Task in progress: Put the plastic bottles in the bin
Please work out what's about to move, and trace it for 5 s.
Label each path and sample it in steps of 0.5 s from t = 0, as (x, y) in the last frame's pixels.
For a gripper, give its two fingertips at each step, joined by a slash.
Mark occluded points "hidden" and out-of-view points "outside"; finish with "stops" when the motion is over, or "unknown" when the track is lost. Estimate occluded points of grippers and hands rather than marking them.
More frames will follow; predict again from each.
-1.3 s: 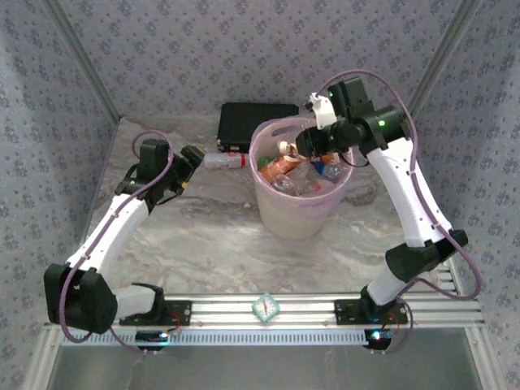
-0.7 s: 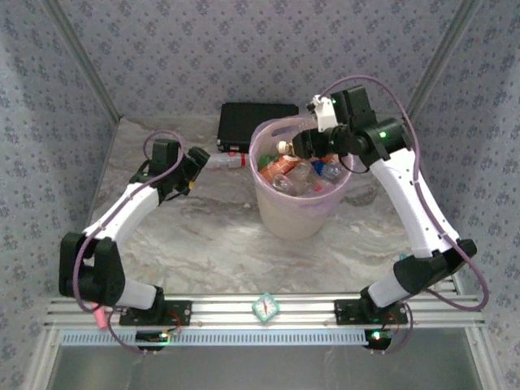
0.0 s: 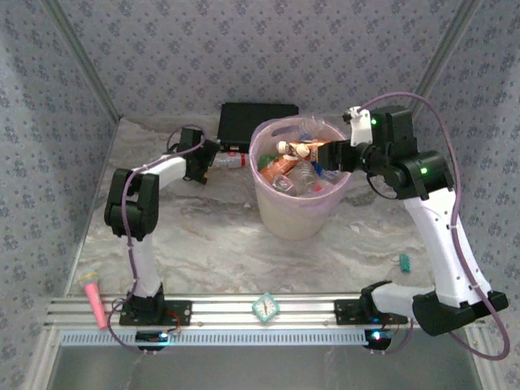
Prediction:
clear plastic bottle with red label: (226, 161) (226, 161) (223, 159) (206, 130) (224, 121) (263, 129) (270, 129) (269, 143) stops
robot's left gripper: (207, 175)/(216, 152) (209, 170)/(215, 153) (203, 165)/(209, 153) (179, 115)/(193, 108) (201, 91)/(218, 99) (250, 99)/(266, 108) (262, 93)/(277, 104) (265, 113)/(278, 127) (268, 115)/(291, 141) (247, 87)/(261, 93) (271, 102)/(281, 106)
robot's right gripper: (321, 152)/(341, 149) (331, 154)/(352, 152) (330, 154)/(352, 152) (278, 150)/(295, 136) (307, 127)/(327, 121) (361, 150)/(372, 155) (349, 161)/(358, 165) (346, 162)/(356, 166) (343, 162)/(354, 166) (345, 161)/(359, 166) (349, 163)/(363, 168)

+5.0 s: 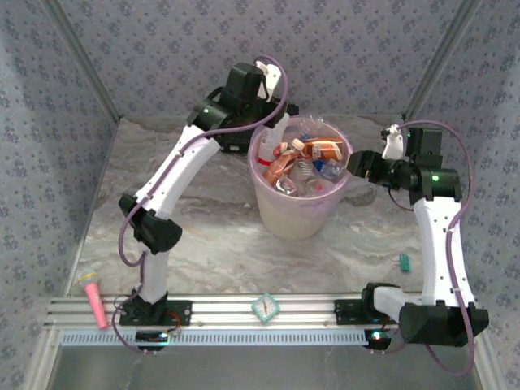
robot's left gripper: (272, 102)/(281, 106) (283, 121)/(292, 125) (265, 108)/(285, 115) (214, 123)/(237, 125) (203, 140)/(228, 140) (169, 156)/(201, 154) (134, 196)/(164, 191) (128, 194)/(156, 186) (133, 188)/(161, 180) (142, 191)/(170, 186) (142, 189)/(169, 184)
robot's right gripper: (349, 163)/(363, 168) (342, 163)/(354, 168) (349, 152)/(363, 157) (336, 138)/(344, 140) (340, 135)/(351, 138) (369, 158)/(396, 171) (369, 195)/(397, 207) (357, 187)/(384, 194) (357, 182)/(385, 188) (354, 185)/(382, 190) (353, 185)/(381, 189)

